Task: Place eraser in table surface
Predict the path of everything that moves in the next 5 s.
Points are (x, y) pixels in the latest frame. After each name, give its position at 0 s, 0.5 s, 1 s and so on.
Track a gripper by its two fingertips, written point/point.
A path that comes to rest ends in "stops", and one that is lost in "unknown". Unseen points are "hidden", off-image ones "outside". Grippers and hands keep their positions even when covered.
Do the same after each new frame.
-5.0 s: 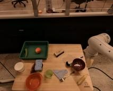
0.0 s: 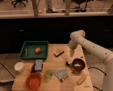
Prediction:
robot's right gripper: (71, 57)/(68, 47) (70, 57)/(67, 48) (69, 58)/(66, 49) (67, 58)/(64, 49) (66, 58)/(62, 49) (64, 58)/(61, 50) (64, 59)/(61, 50) (64, 59)/(62, 51) (64, 58)/(62, 52) (64, 57)/(63, 52) (64, 56)/(63, 53)

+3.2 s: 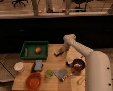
robot's right gripper: (64, 59)/(62, 51) (65, 59)/(62, 51) (64, 58)/(62, 51) (64, 56)/(63, 52) (65, 54)/(64, 53) (66, 54)/(64, 52) (66, 57)/(63, 49) (64, 56)/(61, 48) (62, 56)/(61, 47) (60, 57)/(59, 48) (59, 57)/(59, 49)

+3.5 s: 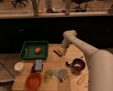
black and white eraser: (58, 53) (58, 53) (58, 52) (58, 52) (57, 52) (57, 51) (58, 50) (58, 50) (60, 49) (62, 48) (64, 47)
robot's right gripper: (64, 56)/(61, 48) (62, 56)/(61, 47) (60, 57)/(59, 48) (59, 57)/(59, 49) (59, 55)/(59, 51) (60, 53)/(60, 52) (60, 52)/(60, 52) (61, 51)/(61, 51) (63, 50)/(63, 50) (66, 48)/(66, 48) (69, 49)/(68, 49)

